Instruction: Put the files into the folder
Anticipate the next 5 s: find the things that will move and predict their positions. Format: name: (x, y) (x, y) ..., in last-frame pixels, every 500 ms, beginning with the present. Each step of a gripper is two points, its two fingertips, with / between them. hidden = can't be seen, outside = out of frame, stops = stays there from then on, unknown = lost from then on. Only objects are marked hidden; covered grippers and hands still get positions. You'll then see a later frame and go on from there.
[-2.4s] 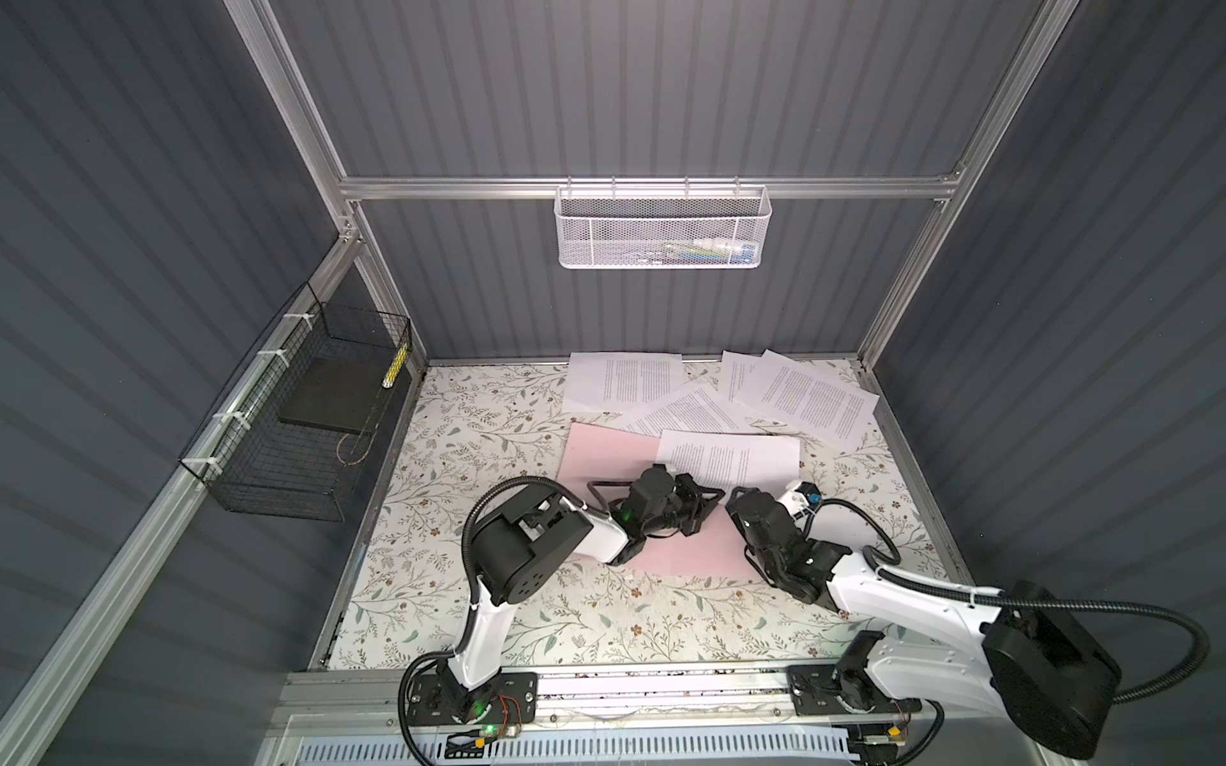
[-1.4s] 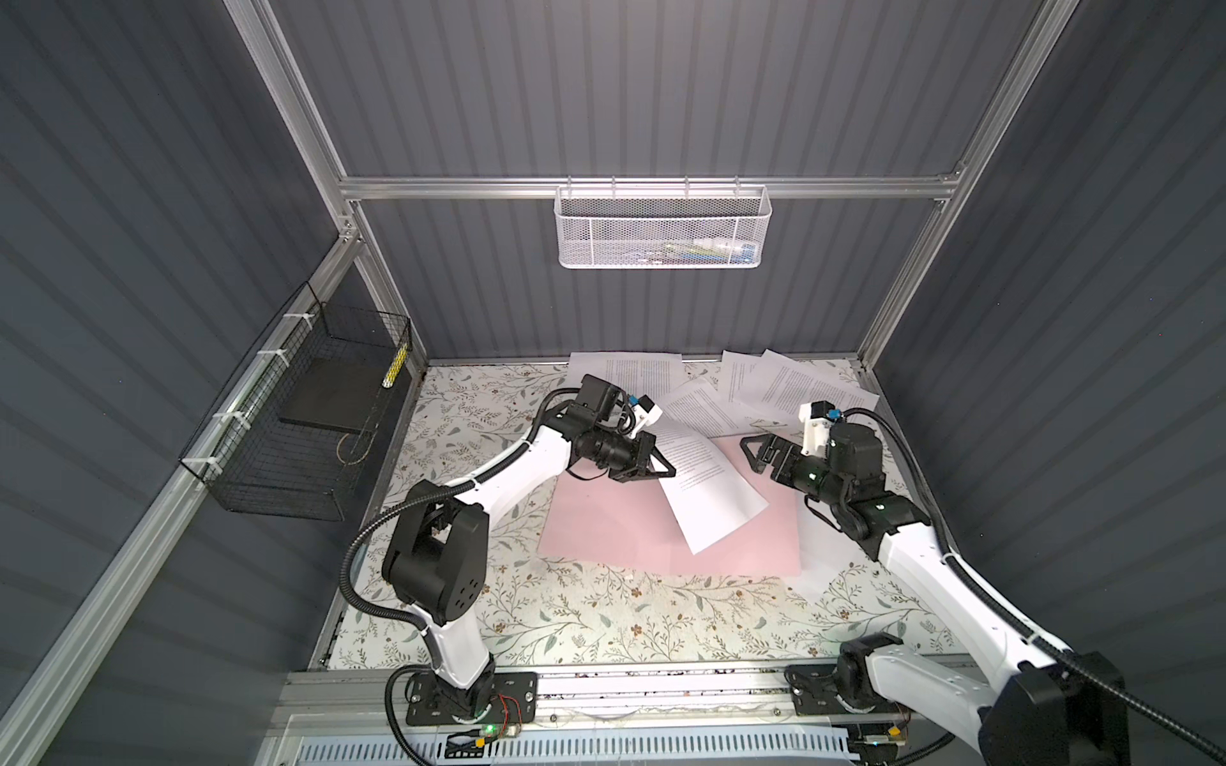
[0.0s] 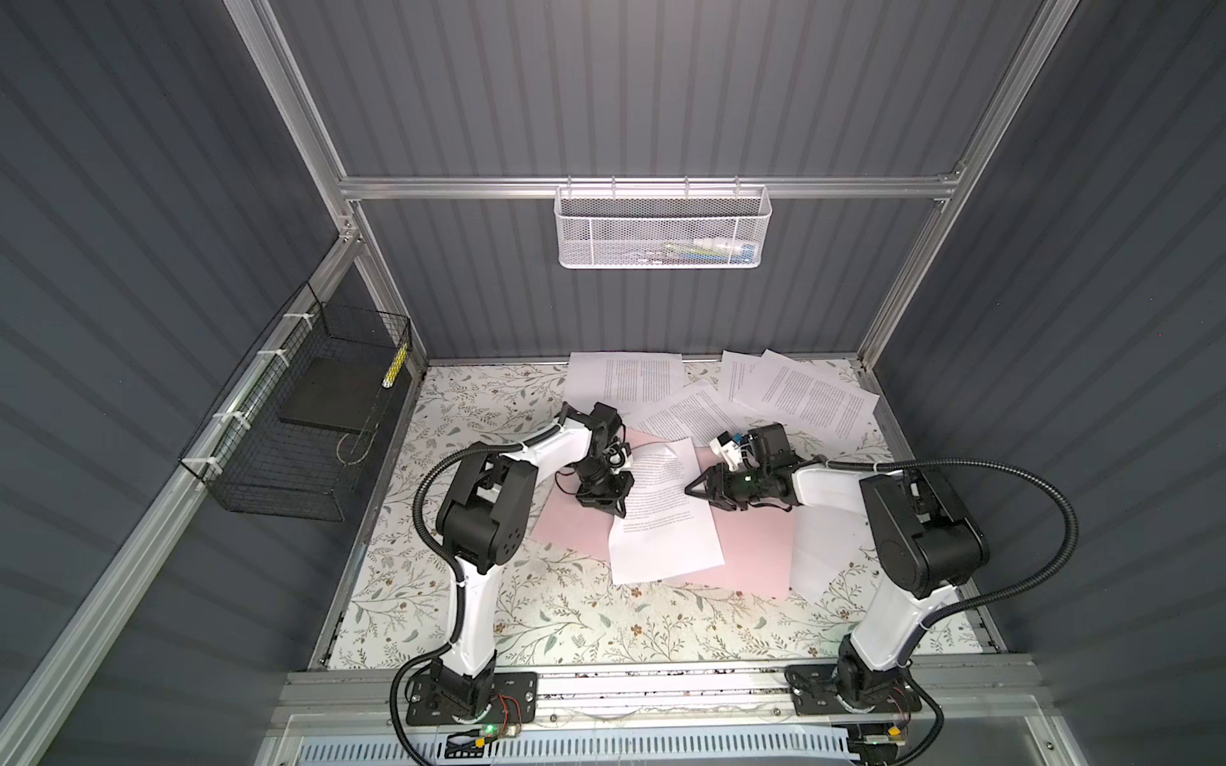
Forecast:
pink folder: (669, 509) (669, 509) (669, 509) (669, 511) (674, 520) (679, 529) stops
densely printed sheet: (663, 513) (667, 511) (676, 504) (697, 502) (684, 494) (670, 486) (657, 479) (645, 492) (633, 504) (623, 514) (622, 515)
robot's left gripper: (624, 516)/(625, 516) (628, 515)/(629, 515) (567, 487)/(611, 485) (531, 493)/(566, 479) (571, 470)/(581, 463) (576, 494)/(577, 494) (570, 520)/(571, 520) (571, 520)/(571, 520) (560, 537)/(575, 524) stops
robot's right gripper: (685, 491)/(694, 497) (687, 492)/(689, 494) (706, 494)/(706, 494) (728, 500)/(729, 501) (729, 499)/(729, 500) (720, 477)/(721, 477) (680, 465)/(681, 466) (662, 474)/(663, 474) (655, 488)/(656, 489) (653, 506)/(653, 506) (650, 506)/(651, 506)

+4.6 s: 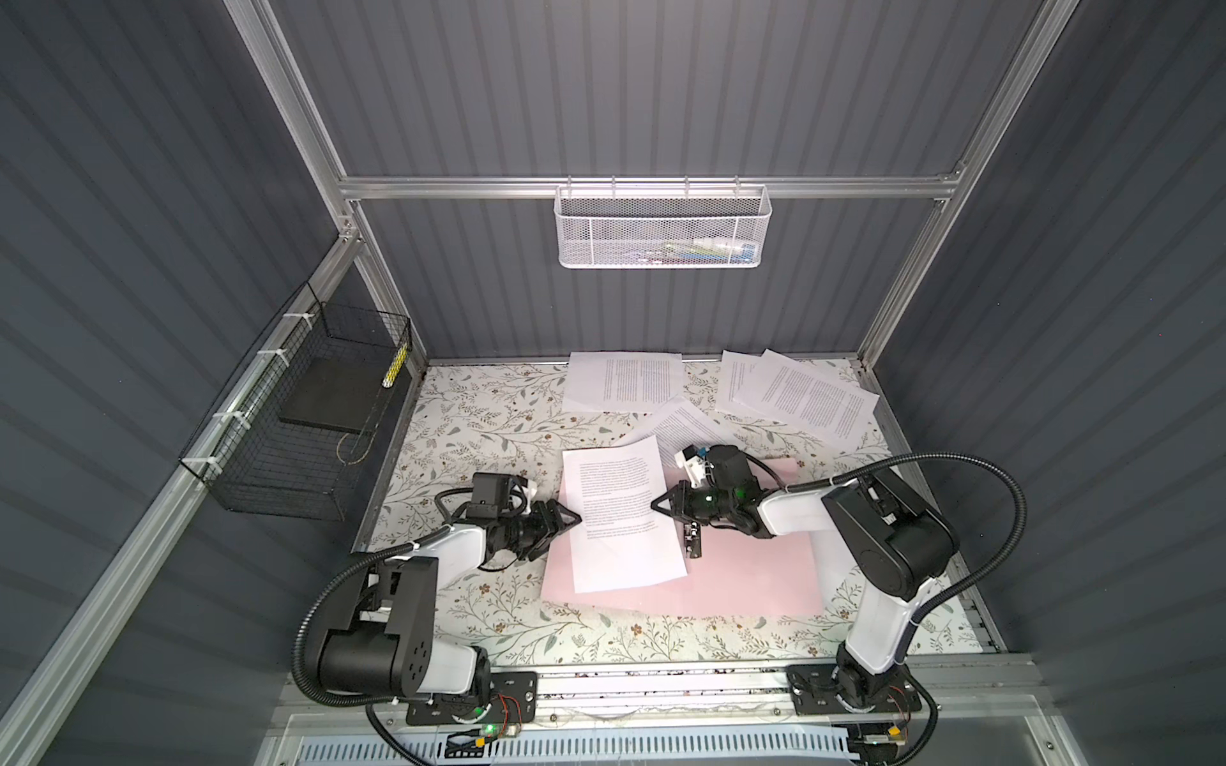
densely printed sheet: (621, 515) (623, 515) (623, 521) (617, 525) (610, 527) (606, 527) (600, 529) stops
robot's left gripper: (562, 539)/(581, 520) (562, 538)/(582, 518) (561, 537)/(586, 512) (562, 538)/(587, 513) (562, 538)/(587, 513) (568, 537)/(593, 512) (572, 536)/(596, 511) (573, 535)/(596, 511) (572, 536)/(596, 511) (524, 516)/(562, 488) (594, 505)/(634, 497)
robot's right gripper: (651, 506)/(652, 507) (653, 508)/(654, 509) (656, 515)/(657, 515) (652, 522)/(653, 522) (647, 527)/(648, 528) (638, 520)/(639, 521) (634, 527)/(635, 528) (636, 533)/(637, 534) (633, 528)/(642, 537) (667, 488)/(699, 505) (763, 497)/(803, 520)

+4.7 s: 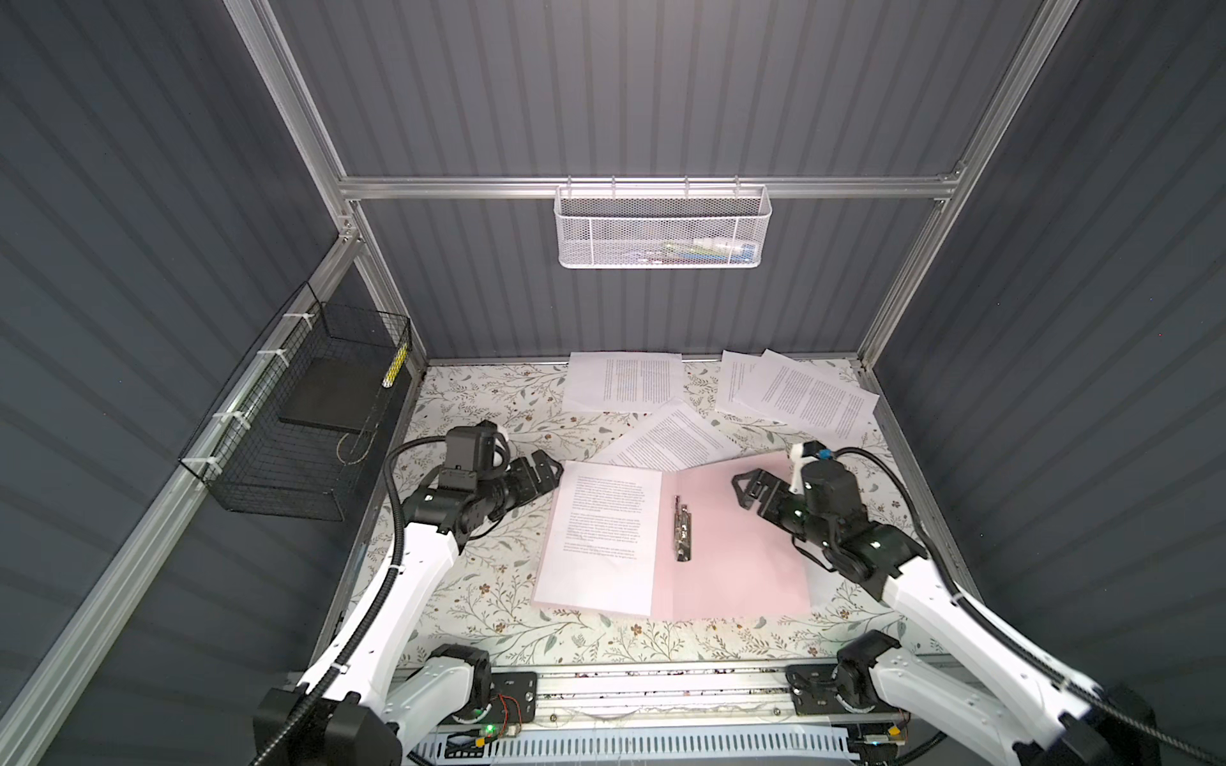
pink folder: (672, 536) (672, 538) (672, 537) (670, 536) (624, 526) (601, 521) stops
densely printed sheet: (601, 536) (600, 540) (601, 539) (599, 537) (558, 523) (538, 517) stops
lightly printed sheet: (799, 530) (799, 530) (799, 530) (799, 530) (799, 530) (799, 530) (799, 530) (799, 530) (799, 530) (790, 526) (777, 520)
printed text sheet: (667, 446) (667, 446) (667, 446) (667, 446) (644, 439) (632, 435) stops
robot's left gripper: (524, 492)/(564, 470) (625, 513)/(664, 508) (659, 488)/(696, 476) (682, 506)/(720, 499) (674, 504)/(715, 496) (680, 497)/(721, 489) (716, 510)/(756, 504) (727, 512)/(765, 504) (724, 511)/(761, 504) (714, 506)/(751, 497) (711, 504)/(748, 496)
robot's right gripper: (734, 479)/(771, 500) (748, 507)/(785, 530) (714, 469)/(752, 491) (757, 501)/(796, 530) (683, 511)/(721, 533) (724, 475)/(756, 503) (825, 485)/(851, 527) (833, 473)/(860, 514) (821, 477)/(852, 512) (807, 484)/(836, 519) (765, 489)/(794, 520)

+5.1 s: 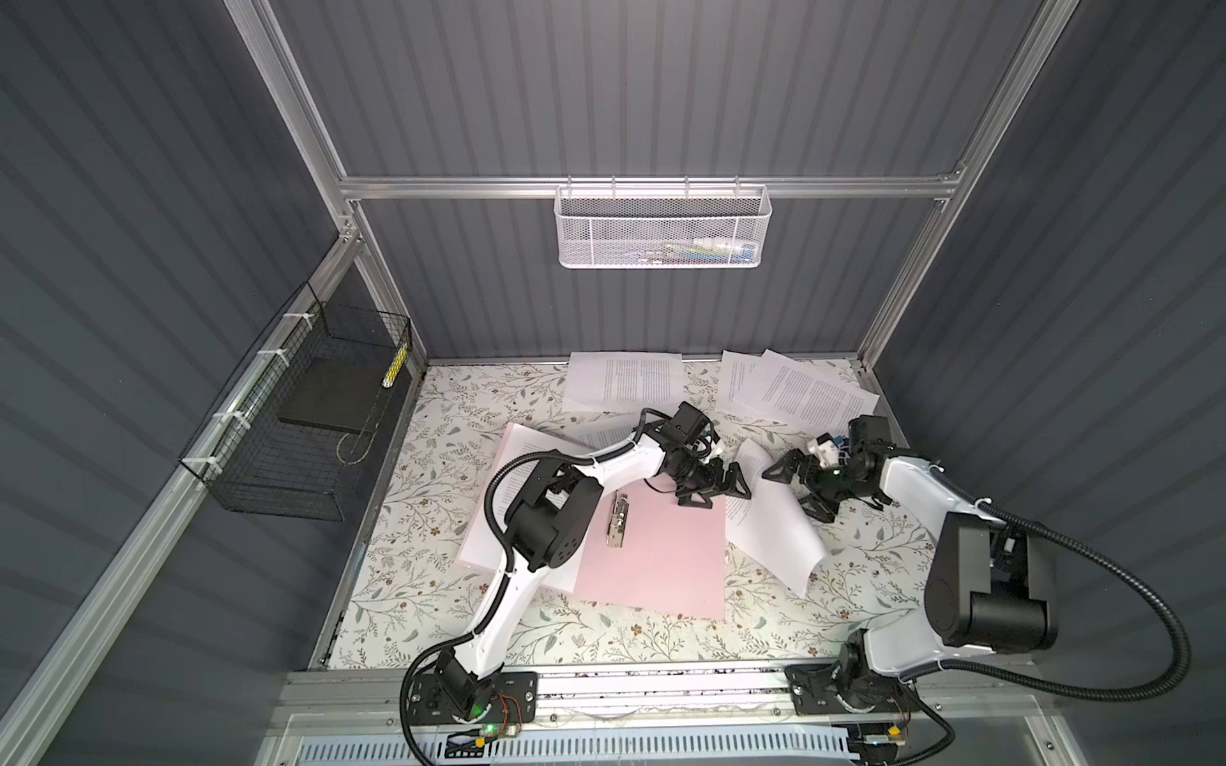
lightly printed sheet: (774, 519) (768, 515) (778, 521) (791, 528) (799, 531) (799, 530) (799, 530) (799, 530) (792, 526) stops
robot's right gripper: (762, 476)/(790, 506) (744, 464)/(770, 491) (731, 448)/(755, 473) (738, 462)/(767, 477) (760, 479)/(800, 495) (825, 489)/(859, 525) (808, 486)/(838, 522) (836, 487)/(865, 528) (841, 492)/(867, 535) (795, 493)/(820, 532) (794, 499)/(813, 539)

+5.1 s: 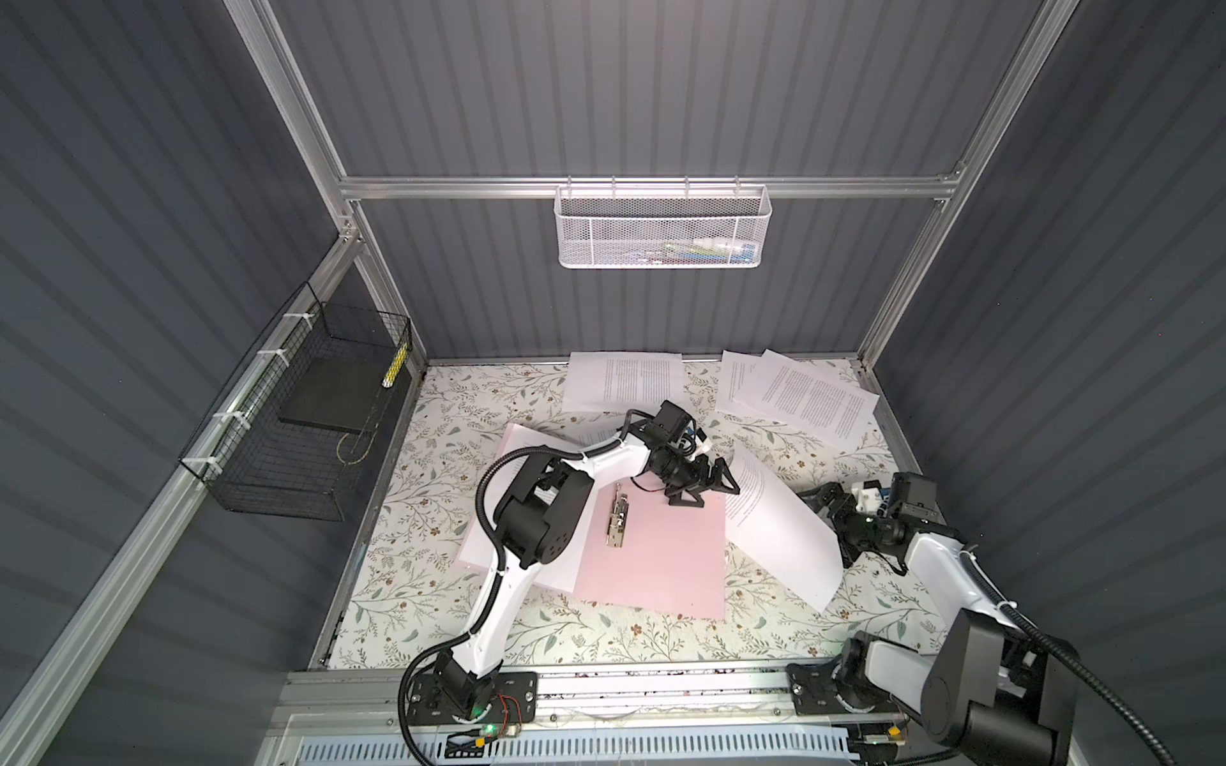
lightly printed sheet: (784, 527) (782, 525) (784, 525) (785, 527) (785, 530) (785, 527) (783, 527) (782, 527) (787, 527) (785, 525) (791, 496)
robot's left gripper: (704, 503)/(737, 491) (705, 504)/(738, 491) (707, 504)/(739, 490) (708, 505)/(740, 490) (710, 505)/(740, 490) (711, 506)/(741, 490) (712, 507)/(741, 490) (713, 507)/(741, 490) (713, 507)/(741, 489) (713, 507)/(741, 490) (718, 471)/(750, 456)
robot's right gripper: (795, 498)/(813, 538) (798, 488)/(811, 526) (798, 490)/(819, 526) (805, 495)/(831, 530) (804, 509)/(833, 546) (801, 501)/(833, 535) (789, 489)/(828, 515) (799, 507)/(825, 521) (799, 503)/(833, 521) (819, 517)/(830, 522) (825, 499)/(827, 500)

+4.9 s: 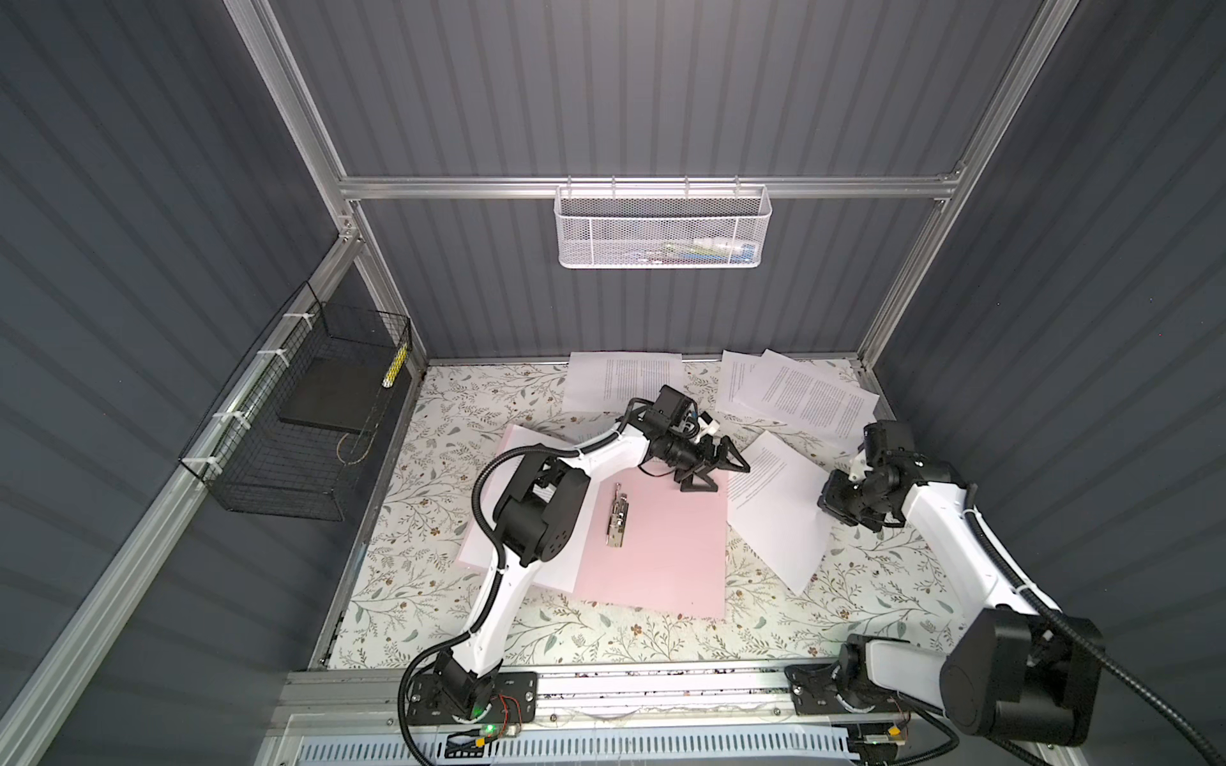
pink folder: (598, 523) (598, 521) (598, 521) (598, 521) (598, 522) (605, 519) (619, 518) (635, 517) stops
densely printed sheet: (534, 509) (536, 519) (536, 519) (536, 518) (536, 509) (545, 503) (557, 504) (570, 507) stops
lightly printed sheet: (782, 509) (818, 460) (743, 402) (679, 473) (697, 511) (699, 510) (707, 501) (716, 491) (697, 496) (699, 519) (699, 521)
robot's left gripper: (720, 488)/(750, 470) (589, 419)/(629, 405) (490, 486)/(532, 462) (482, 489)/(521, 463) (473, 492)/(514, 467) (497, 486)/(524, 465) (530, 484)/(530, 483) stops
robot's right gripper: (824, 509)/(826, 509) (829, 457)/(830, 458) (747, 379)/(748, 379) (728, 499)/(728, 500) (737, 540)/(738, 541) (735, 541)/(736, 542) (734, 530)/(735, 531) (741, 499)/(742, 500) (723, 504)/(724, 506) (729, 540)/(730, 541) (728, 540)/(729, 541)

